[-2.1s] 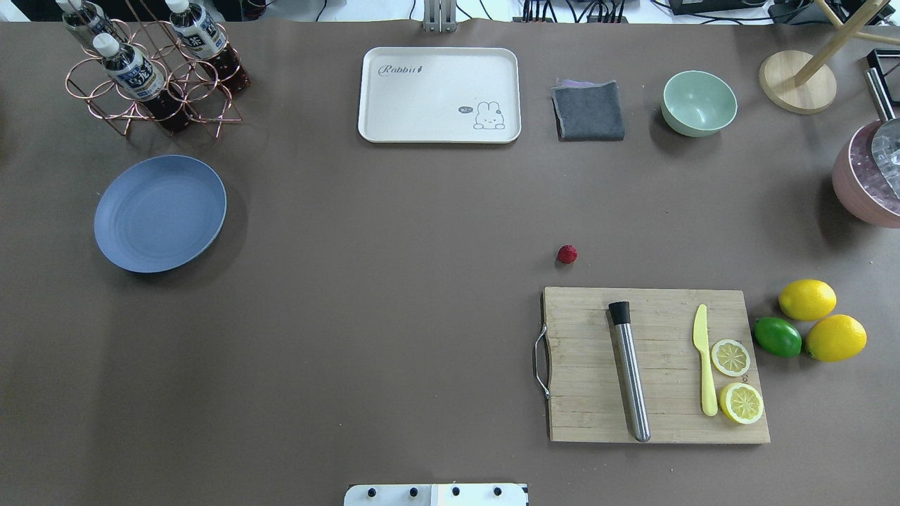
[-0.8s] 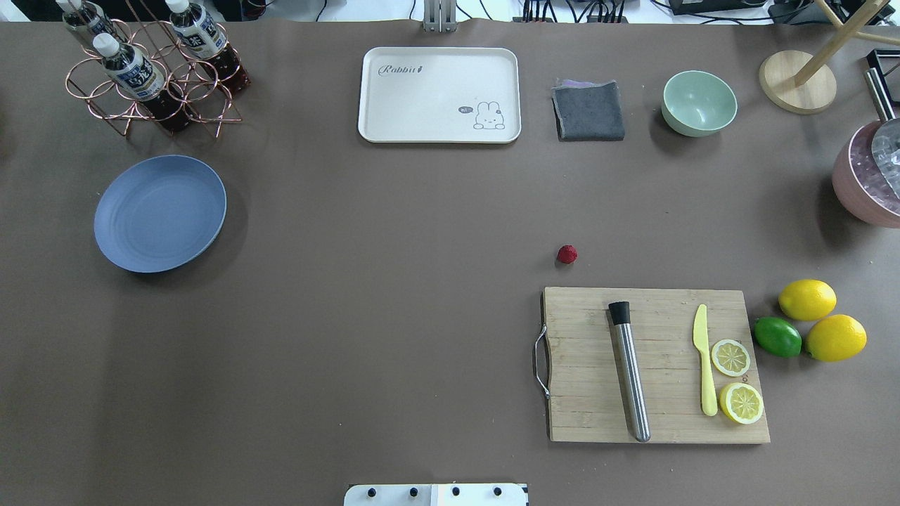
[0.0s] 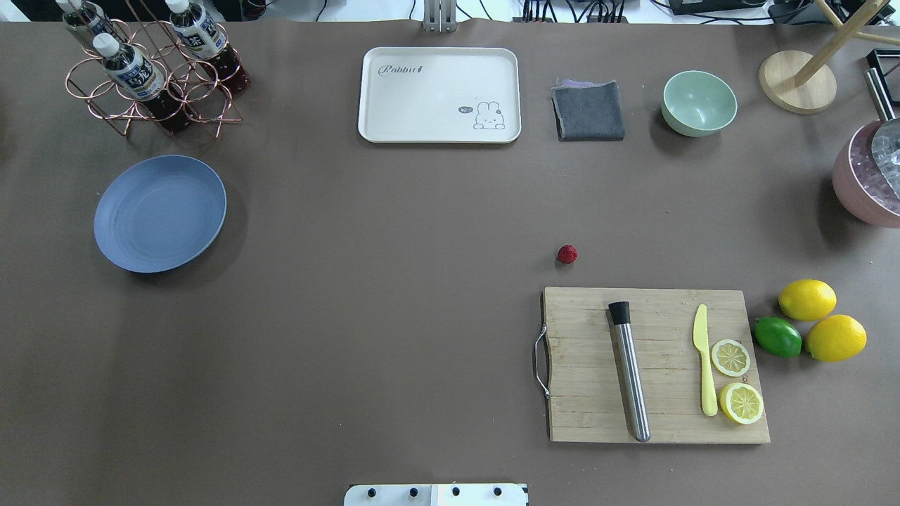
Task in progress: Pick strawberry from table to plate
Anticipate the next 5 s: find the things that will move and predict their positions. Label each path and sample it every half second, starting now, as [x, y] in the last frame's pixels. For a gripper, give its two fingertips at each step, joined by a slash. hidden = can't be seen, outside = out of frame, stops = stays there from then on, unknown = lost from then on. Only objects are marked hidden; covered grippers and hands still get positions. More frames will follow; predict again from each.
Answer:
blue plate: [160, 214] [160, 214] [160, 214] [160, 214] [160, 214] [160, 214] [165, 214] [177, 212] [225, 178] [326, 186] [394, 206]
robot's left gripper: outside outside outside outside [31, 182]/[74, 182] [86, 191]/[127, 190] [98, 200]/[132, 201] [123, 197]/[129, 197] [164, 180]/[166, 180] [278, 194]/[280, 193] [344, 220]/[346, 219]
robot's right gripper: outside outside outside outside outside outside outside outside [893, 189]/outside [874, 188]/outside [868, 188]/outside

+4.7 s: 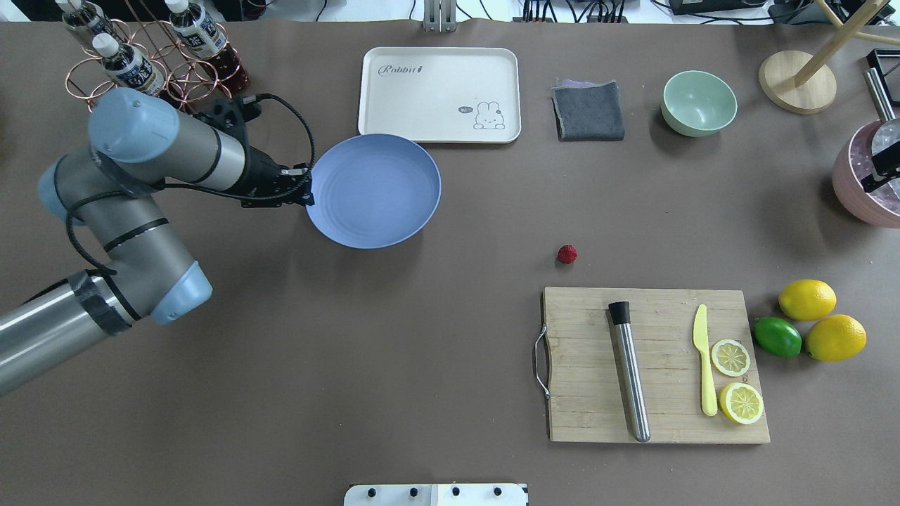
blue plate: [373, 191] [411, 219] [427, 230] stops
red strawberry: [567, 254] [567, 254] [567, 254] [567, 254] [567, 254] [567, 254] [567, 254] hidden hidden hidden [460, 204]
robot's left gripper: [317, 204]/[319, 204] [356, 231]/[358, 231] [361, 236]/[373, 233] [297, 205]/[340, 196] [148, 157]/[194, 154] [17, 141]/[64, 144] outside/[46, 143] outside/[43, 145] outside/[40, 144] outside/[37, 146] outside/[16, 158]
robot's right gripper: [869, 188]/outside [868, 187]/outside [859, 170]/outside [824, 132]/[876, 125] [713, 163]/[762, 155] [602, 218]/[653, 215] [554, 247]/[603, 247] [547, 256]/[591, 256] [552, 257]/[576, 256] [513, 231]/[532, 231] [459, 209]/[478, 210]

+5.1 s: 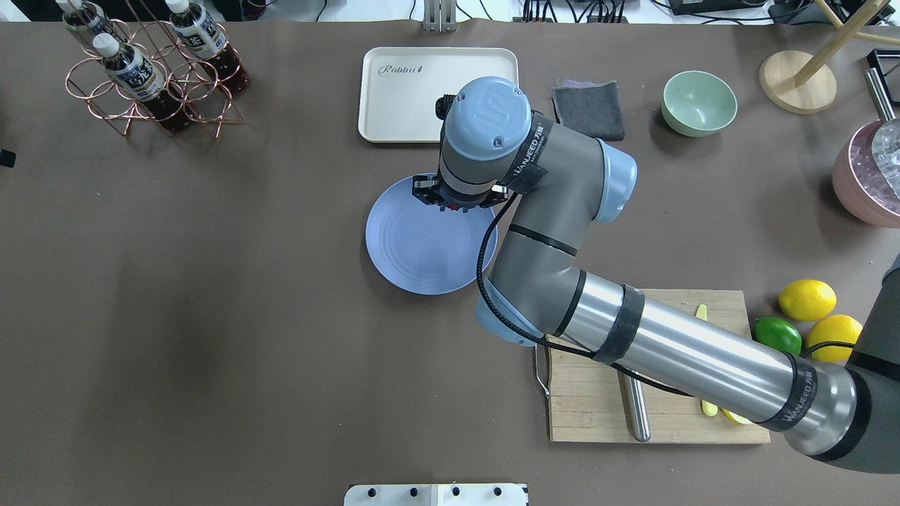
red strawberry: [450, 201] hidden hidden hidden [436, 239] stops
robot's left gripper: outside/[11, 161] outside/[2, 166] outside outside outside outside outside outside outside outside outside
robot's right gripper: [448, 206]/[467, 207] [433, 220]/[451, 221] [429, 239]/[446, 239] [427, 243]/[449, 243] [418, 224]/[468, 225] [480, 159]/[530, 160] [596, 120]/[646, 116] [766, 122]/[816, 114] outside outside outside

